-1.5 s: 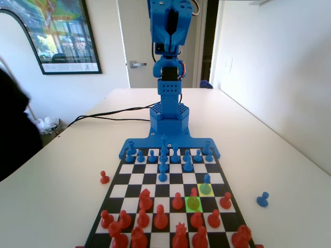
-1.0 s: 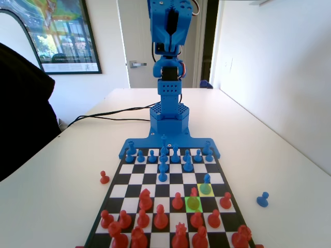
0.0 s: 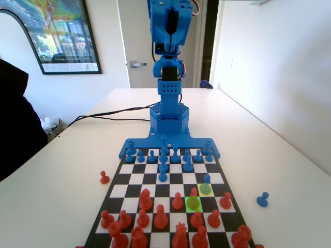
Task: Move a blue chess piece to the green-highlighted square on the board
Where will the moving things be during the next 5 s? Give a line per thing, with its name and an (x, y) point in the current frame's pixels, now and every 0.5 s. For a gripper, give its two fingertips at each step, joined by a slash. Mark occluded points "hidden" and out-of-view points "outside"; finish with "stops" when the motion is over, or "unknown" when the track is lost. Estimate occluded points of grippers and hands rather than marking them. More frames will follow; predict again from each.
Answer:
gripper: (166, 63)/(168, 63) (166, 63)/(168, 63) (166, 63)/(168, 63) (166, 63)/(168, 63) (166, 63)/(168, 63) (166, 63)/(168, 63) (166, 63)/(167, 63) (169, 59)/(170, 59) (170, 66)/(173, 66) (172, 123)/(175, 123) (188, 162)/(194, 162)

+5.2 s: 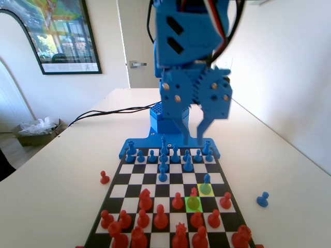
red chess knight: (193, 199) (193, 199) (193, 199) (193, 199) (193, 199) (194, 199) (194, 199) (193, 198) (186, 184) (170, 151) (127, 130)
gripper: (194, 172)/(201, 172) (190, 193)/(198, 193) (189, 199)/(196, 199) (187, 208)/(195, 208) (191, 207)/(198, 207) (190, 210)/(196, 210) (194, 213)/(200, 213) (190, 213)/(192, 212) (188, 199)/(190, 199) (172, 160)/(174, 160) (106, 136)/(108, 137)

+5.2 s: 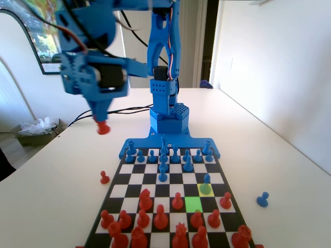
red chess knight: (102, 125) (88, 142) (94, 157) (100, 173) (100, 180) (91, 187) stops
gripper: (91, 133)/(92, 134) (76, 164)/(76, 164) (81, 188)/(82, 189) (99, 188)/(100, 189) (92, 192)/(93, 193) (84, 197)/(85, 198) (88, 195)/(89, 196) (89, 196)/(90, 197) (90, 193)/(94, 197) (89, 177)/(93, 181) (140, 162)/(148, 164)

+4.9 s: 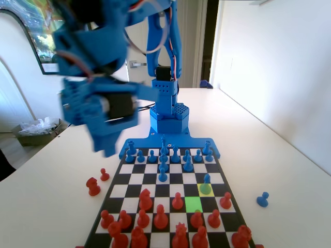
blue chess bishop: (206, 185) (206, 185) (206, 185) (206, 185) (206, 185) (206, 185) (206, 185) (206, 185) (206, 185) (205, 184) (198, 190)
gripper: (124, 166)/(132, 169) (179, 157)/(187, 158) (198, 171)/(205, 171) (200, 179)/(206, 179) (205, 183)/(212, 183) (205, 188)/(212, 189) (203, 192)/(210, 193) (205, 196)/(212, 196) (203, 197)/(209, 197) (201, 195)/(204, 195) (193, 204)/(196, 204)

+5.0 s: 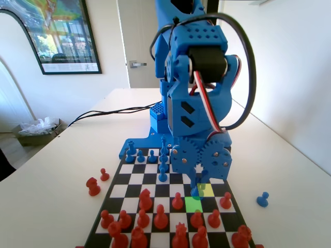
blue chess bishop: (198, 190) (189, 198) (192, 198) stops
gripper: (193, 204)/(196, 204) (189, 212)/(191, 213) (193, 209)/(195, 210) (191, 210)/(194, 210) (191, 210)/(195, 211) (188, 210)/(195, 211) (194, 206)/(206, 208) (194, 150)/(195, 150) (177, 59)/(178, 59) (171, 73)/(171, 73) (170, 68)/(170, 68)

